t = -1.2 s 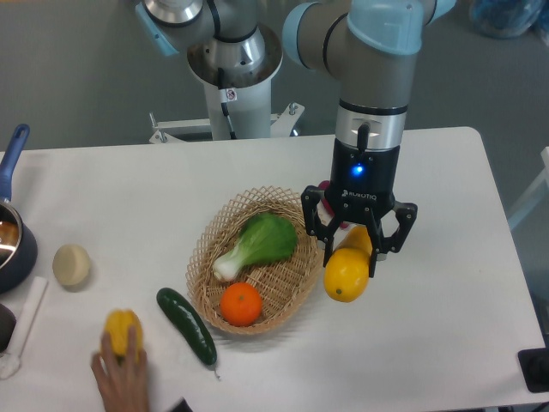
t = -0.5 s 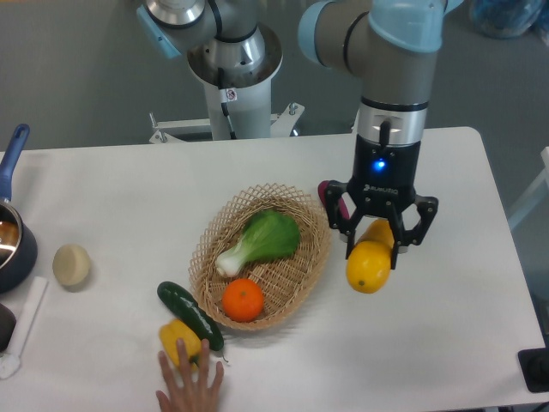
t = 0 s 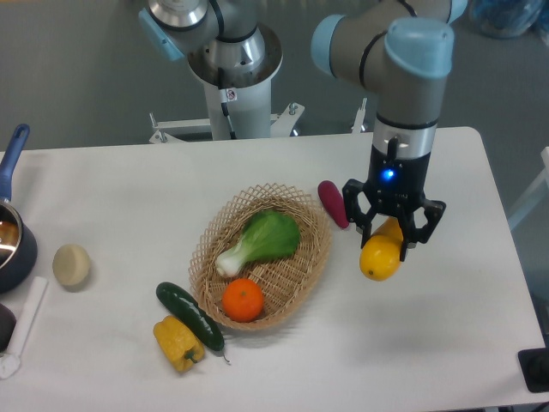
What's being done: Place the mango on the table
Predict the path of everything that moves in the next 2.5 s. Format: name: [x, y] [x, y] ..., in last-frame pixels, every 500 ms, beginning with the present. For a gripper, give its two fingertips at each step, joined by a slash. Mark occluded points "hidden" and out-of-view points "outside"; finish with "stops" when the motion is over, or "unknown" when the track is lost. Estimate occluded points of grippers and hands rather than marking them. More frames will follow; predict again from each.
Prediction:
yellow mango: [383, 249] [393, 248] [401, 263] [405, 274] stops
gripper: [393, 256]/[372, 250] [405, 251]/[388, 243] [412, 267]/[394, 259] [416, 279]/[398, 271] [417, 284]/[392, 273] [442, 284]/[395, 265]

